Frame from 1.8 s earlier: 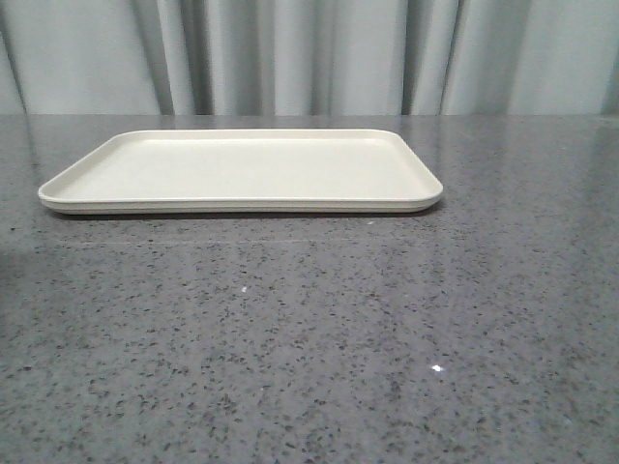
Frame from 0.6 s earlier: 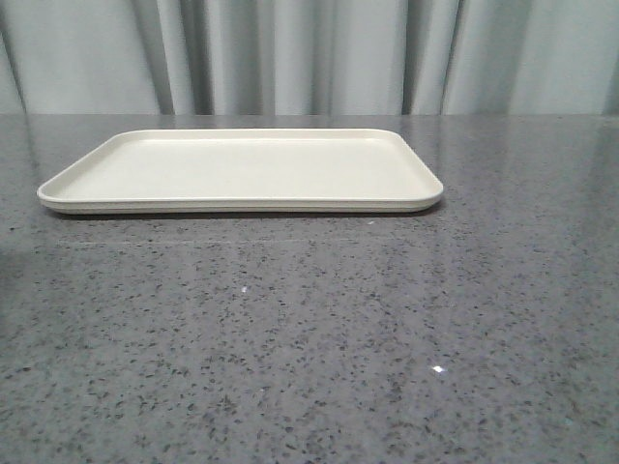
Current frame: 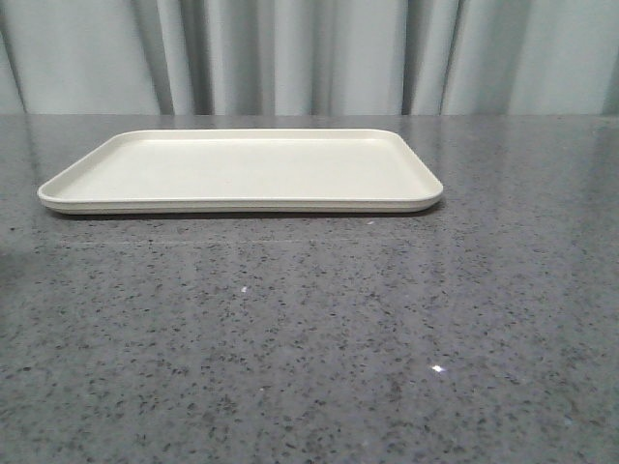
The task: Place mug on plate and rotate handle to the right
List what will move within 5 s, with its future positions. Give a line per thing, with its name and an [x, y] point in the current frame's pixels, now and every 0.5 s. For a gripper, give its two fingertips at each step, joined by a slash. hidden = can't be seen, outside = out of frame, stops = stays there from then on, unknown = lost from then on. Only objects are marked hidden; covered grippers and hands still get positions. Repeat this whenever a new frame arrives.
white smiley mug with black handle: hidden hidden hidden hidden hidden hidden hidden [27, 34] [161, 65] [261, 105] [258, 131]
left gripper: outside outside outside outside outside outside outside outside outside [207, 78]/[220, 76] [206, 104]/[220, 102]

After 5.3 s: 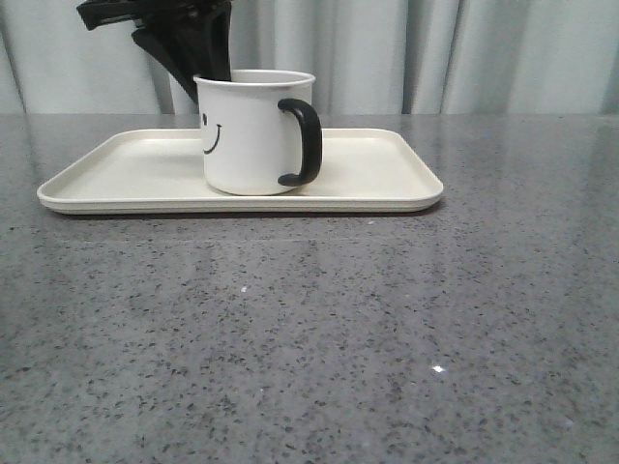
white smiley mug with black handle: [257, 132] [257, 132] [257, 132] [257, 132] [257, 132] [257, 132] [257, 132] [257, 132] [257, 132] [259, 120] [271, 78]
left gripper: [205, 106]/[221, 104] [180, 105]/[244, 102] outside outside outside outside outside outside outside outside outside
right gripper: outside outside outside outside outside outside outside [287, 27]/[357, 38] [261, 95]/[333, 106] [285, 85]/[309, 89] outside

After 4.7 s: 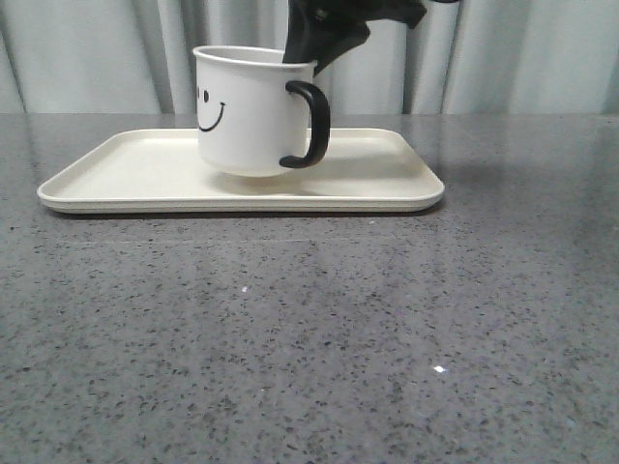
white smiley mug with black handle: [260, 111] [278, 55] [266, 76] [260, 95] [260, 103] [262, 106] [266, 120] [266, 126] [266, 130] stops
right gripper: [290, 77]/[303, 79] outside outside [246, 53]/[261, 58] [246, 61]/[262, 66] [252, 64]/[266, 68] [256, 77]/[270, 81] [256, 85]/[270, 89] [256, 90]/[270, 94] outside outside

